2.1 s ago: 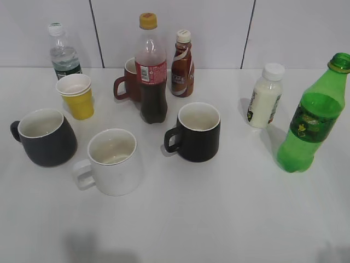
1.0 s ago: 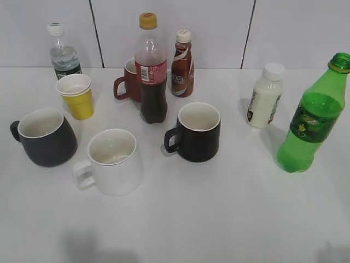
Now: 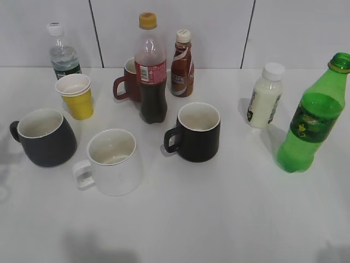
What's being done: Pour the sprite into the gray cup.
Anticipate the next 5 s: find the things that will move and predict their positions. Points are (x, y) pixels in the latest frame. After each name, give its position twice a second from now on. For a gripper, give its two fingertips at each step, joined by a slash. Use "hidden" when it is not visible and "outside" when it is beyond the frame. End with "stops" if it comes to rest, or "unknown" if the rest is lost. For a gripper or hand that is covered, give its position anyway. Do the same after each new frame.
dark gray mug: (46, 138) (46, 138) (46, 138) (46, 137) (54, 135) (47, 127) (33, 117) (29, 110) (30, 106) (44, 113) (79, 128)
green Sprite bottle: (313, 117) (313, 117) (313, 117) (313, 117) (313, 117) (313, 117) (313, 117) (313, 116) (313, 116) (312, 113) (301, 106)
robot's left gripper: outside outside outside/(11, 140) (9, 131)/(21, 137) (37, 122)/(40, 123) (31, 124)/(33, 125) (0, 106)/(3, 107) outside/(2, 93) outside (5, 88)/(8, 90) (50, 103)/(53, 105)
robot's right gripper: outside outside outside outside outside outside outside (338, 125)/outside (298, 139)/(330, 136) (288, 127)/(317, 126) (287, 127)/(307, 121)

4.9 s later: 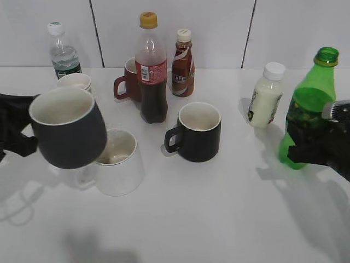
dark gray mug: (67, 128) (111, 139) (137, 154) (145, 152) (153, 159) (162, 158) (163, 157) (162, 150) (132, 113) (59, 84) (35, 105)
green Sprite bottle: (310, 111) (270, 92) (238, 82) (227, 84) (226, 81) (225, 82) (224, 83) (226, 80) (248, 71) (299, 62) (318, 67)
robot's left gripper: (40, 104)/(43, 106) (90, 111)/(92, 113) (120, 120)/(122, 122) (121, 119)/(123, 121) (128, 123)/(130, 125) (137, 125)/(139, 127) (137, 125)/(139, 127) (137, 125)/(139, 127) (113, 81)/(115, 83) (2, 71)/(5, 72) (10, 104)/(13, 105)
robot's right gripper: (291, 129)/(311, 125) (260, 121)/(278, 104) (245, 93)/(257, 70) (242, 92)/(250, 68) (240, 86)/(246, 62) (241, 86)/(244, 61) (240, 85)/(243, 61) (239, 86)/(244, 61) (236, 84)/(254, 65) (299, 86)/(323, 82) (299, 89)/(322, 85)

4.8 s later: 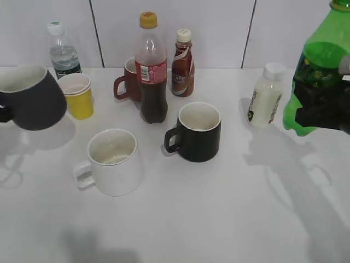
dark gray mug: (32, 98) (40, 116) (48, 133) stops
green Sprite bottle: (319, 67) (316, 68) (314, 70) (321, 75) (312, 98) (306, 105) stops
robot's left gripper: outside/(2, 91) (18, 121)/(20, 121) (19, 126)/(25, 127) (12, 148)/(23, 150) (6, 151)/(18, 153) outside/(9, 125) outside outside stops
robot's right gripper: (301, 88)/(324, 84) (295, 90)/(317, 85) (295, 90)/(317, 85) (308, 89)/(330, 88) (293, 120)/(312, 121) (288, 112)/(323, 110) outside outside outside stops

